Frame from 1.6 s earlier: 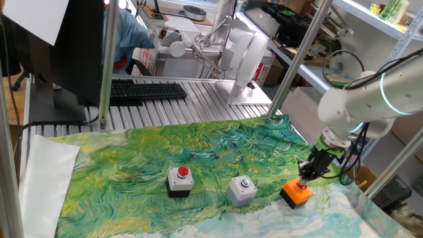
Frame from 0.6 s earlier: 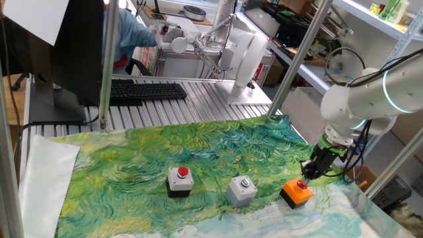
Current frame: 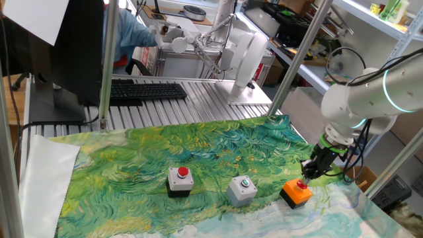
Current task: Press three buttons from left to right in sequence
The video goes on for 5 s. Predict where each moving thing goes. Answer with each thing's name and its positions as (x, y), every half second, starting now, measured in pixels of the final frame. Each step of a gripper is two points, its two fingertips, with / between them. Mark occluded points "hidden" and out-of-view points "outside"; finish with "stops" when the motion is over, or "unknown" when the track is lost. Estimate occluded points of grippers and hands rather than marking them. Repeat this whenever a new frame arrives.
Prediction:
gripper: (302, 182)/(302, 182) (302, 182)/(302, 182) (299, 178)/(299, 178) (295, 176)/(295, 176) (292, 176)/(292, 176) (291, 172)/(291, 172) stops

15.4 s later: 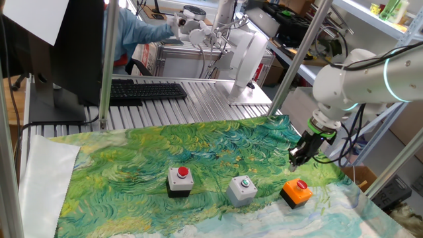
gripper: (289, 170)/(289, 170) (289, 170)/(289, 170) (289, 170)/(289, 170) (289, 170)/(289, 170) (289, 170)/(289, 170) (289, 170)/(289, 170) (285, 170)/(285, 170) (271, 170)/(271, 170) (260, 174)/(260, 174) (251, 177)/(251, 177) (254, 177)/(254, 177)

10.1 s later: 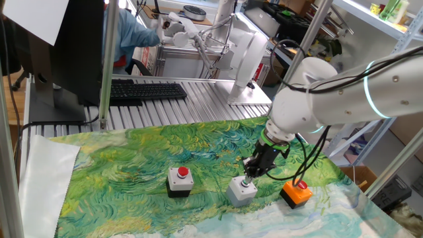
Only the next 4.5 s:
gripper: (246, 182)/(246, 182) (244, 182)/(244, 182) (249, 180)/(249, 180) (251, 179)/(251, 179) (249, 175)/(249, 175) (241, 173)/(241, 173) (235, 173)/(235, 173) (231, 171)/(231, 171) stops

